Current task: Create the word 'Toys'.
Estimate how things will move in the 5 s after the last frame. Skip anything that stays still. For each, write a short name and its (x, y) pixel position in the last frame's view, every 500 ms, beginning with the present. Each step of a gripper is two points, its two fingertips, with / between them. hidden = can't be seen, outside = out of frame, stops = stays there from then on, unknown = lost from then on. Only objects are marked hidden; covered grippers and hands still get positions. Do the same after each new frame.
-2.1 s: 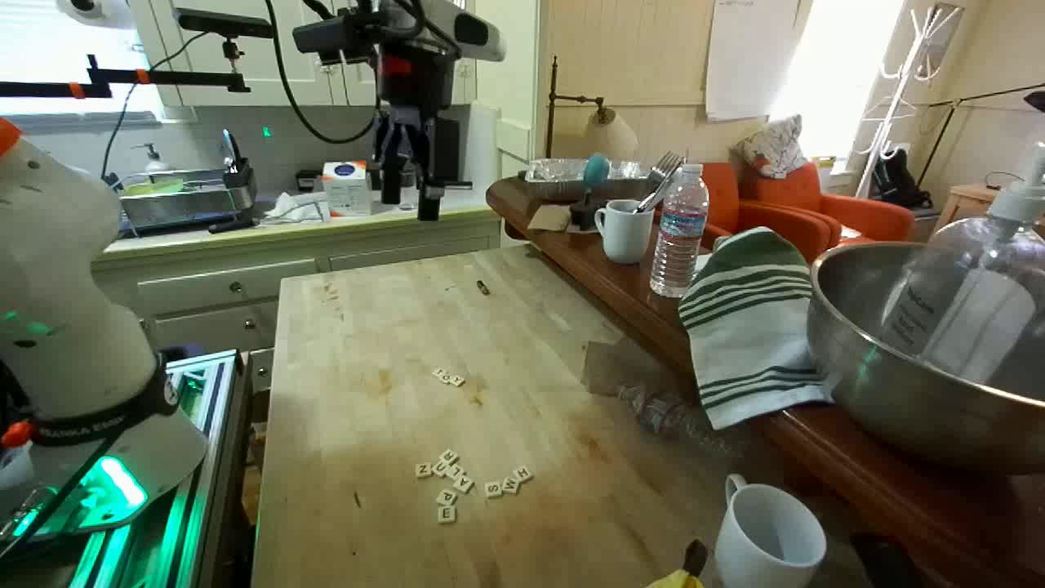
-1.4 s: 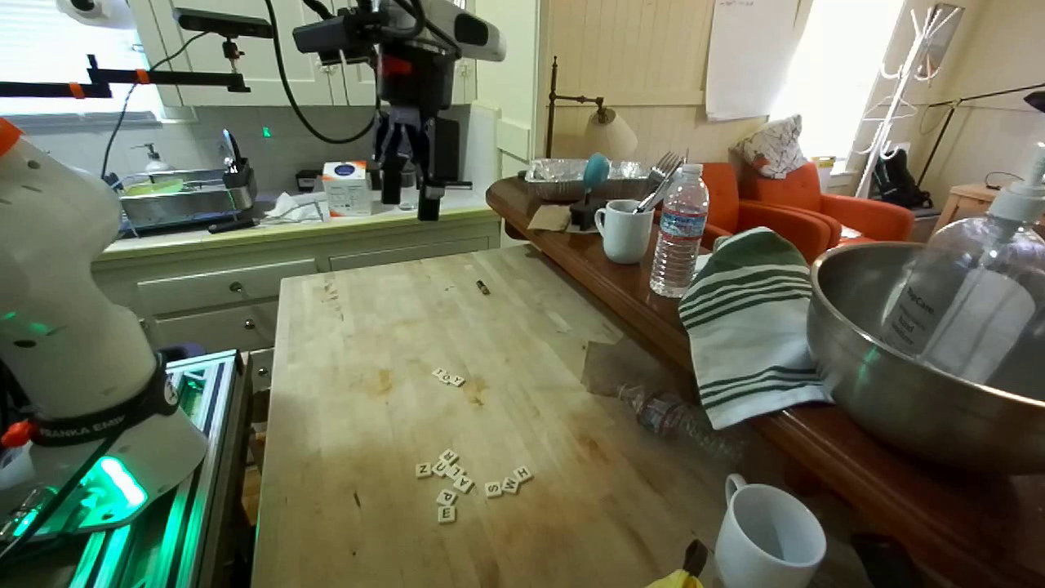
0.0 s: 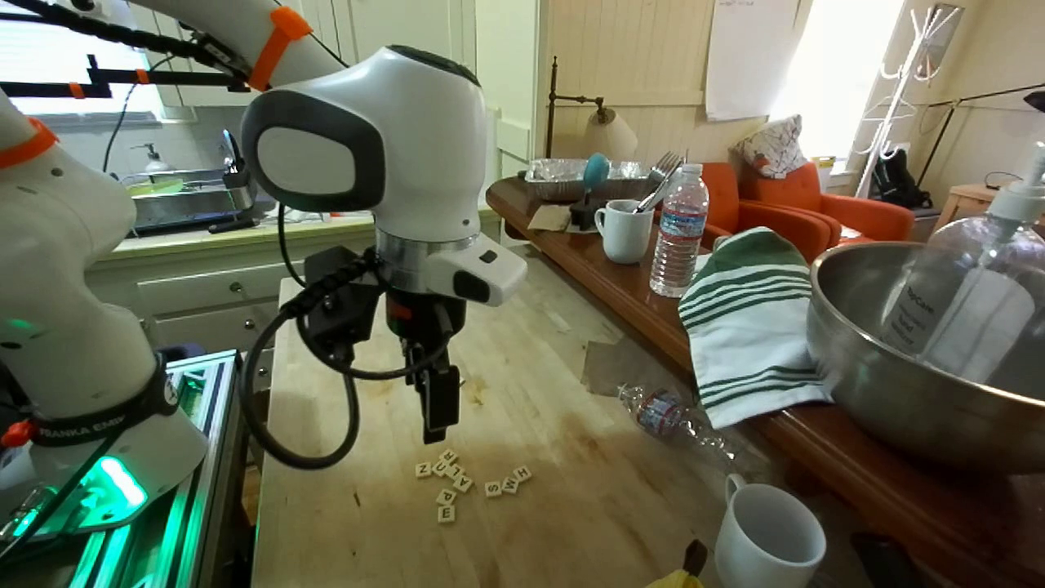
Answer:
cream letter tile S: (493, 488) (493, 488) (493, 488) (493, 488) (493, 488) (493, 488) (493, 488) (493, 488) (494, 483) (492, 471) (491, 452)
cream letter tile: (509, 485) (509, 485) (509, 485) (509, 485) (509, 485) hidden hidden hidden hidden (505, 467) (503, 452)
gripper: (433, 441)/(414, 388) (451, 449)/(428, 398) (470, 460)/(449, 421) (488, 454)/(481, 444) (499, 468)/(499, 468) (502, 489)/(502, 488) (503, 493)/(503, 492) (503, 495)/(502, 495) (503, 493)/(503, 493) (498, 480)/(498, 479) (495, 455)/(495, 455)

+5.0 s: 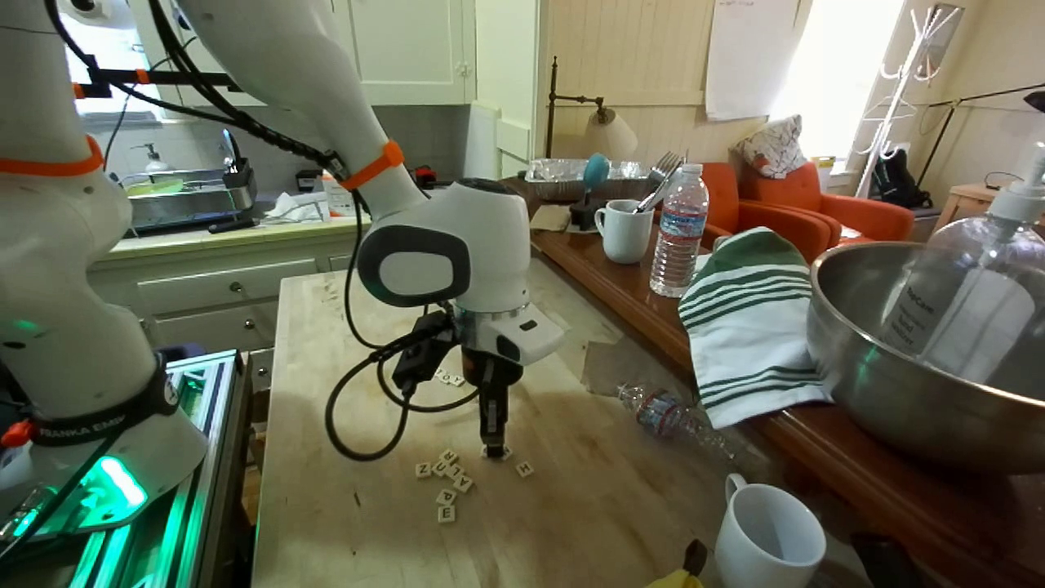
cream letter tile S: (491, 452) (491, 445) (485, 431) (480, 423) (480, 423) (480, 423) (480, 423) (480, 423) (479, 419) (472, 409) (467, 397)
gripper: (495, 455)/(495, 455) (495, 450)/(496, 450) (487, 429)/(487, 429) (482, 415)/(482, 415) (485, 410)/(485, 409) (480, 421)/(480, 421) (475, 428)/(475, 427) (475, 427)/(475, 427) (474, 423)/(474, 423) (465, 413)/(465, 412) (461, 398)/(461, 398)

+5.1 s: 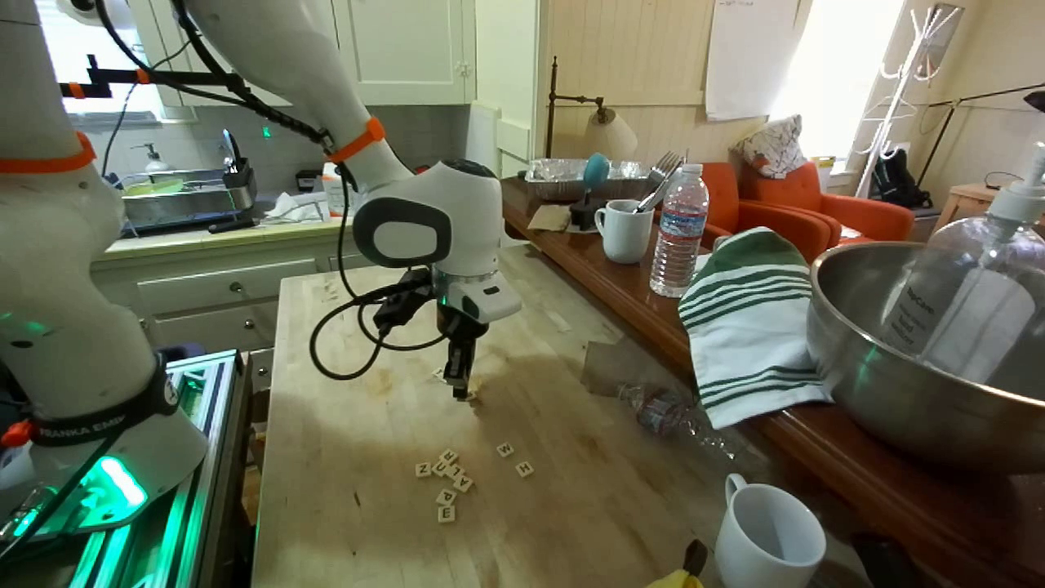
gripper: (460, 396)/(461, 396) (459, 387)/(459, 387) (461, 385)/(461, 385) (461, 385)/(461, 384) (462, 382)/(462, 382) (468, 372)/(469, 371) (465, 372)/(465, 372) (460, 382)/(460, 382) (470, 383)/(469, 383) stops

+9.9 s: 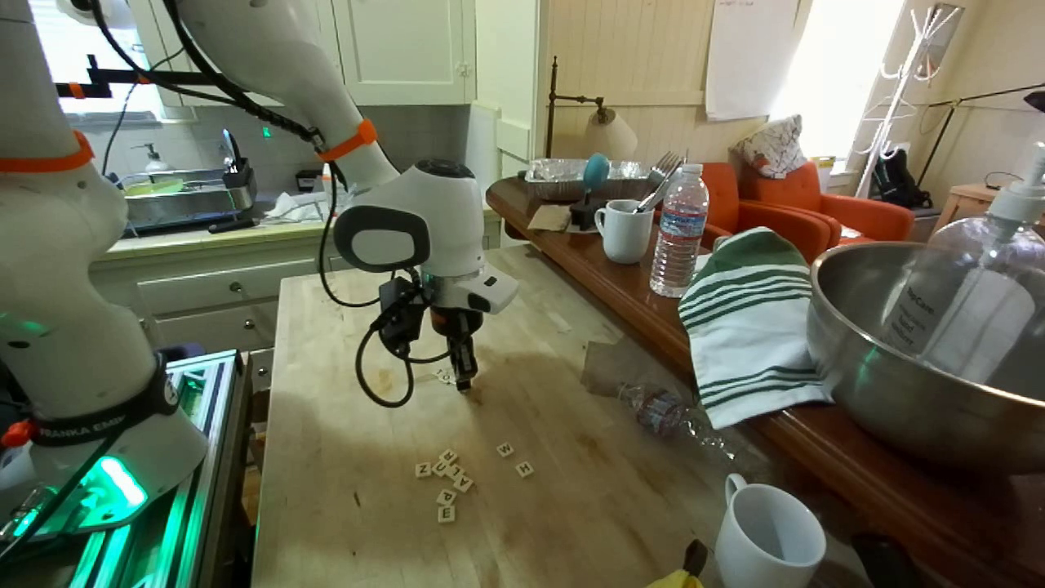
gripper: (464, 387)/(463, 387) (462, 386)/(462, 386) (459, 384)/(458, 383) (456, 378)/(456, 378) (449, 381)/(443, 372) (461, 376)/(435, 354) (465, 375)/(431, 352) (466, 375)/(431, 353) (465, 370)/(427, 350) (463, 361)/(426, 341) (463, 354)/(426, 334)

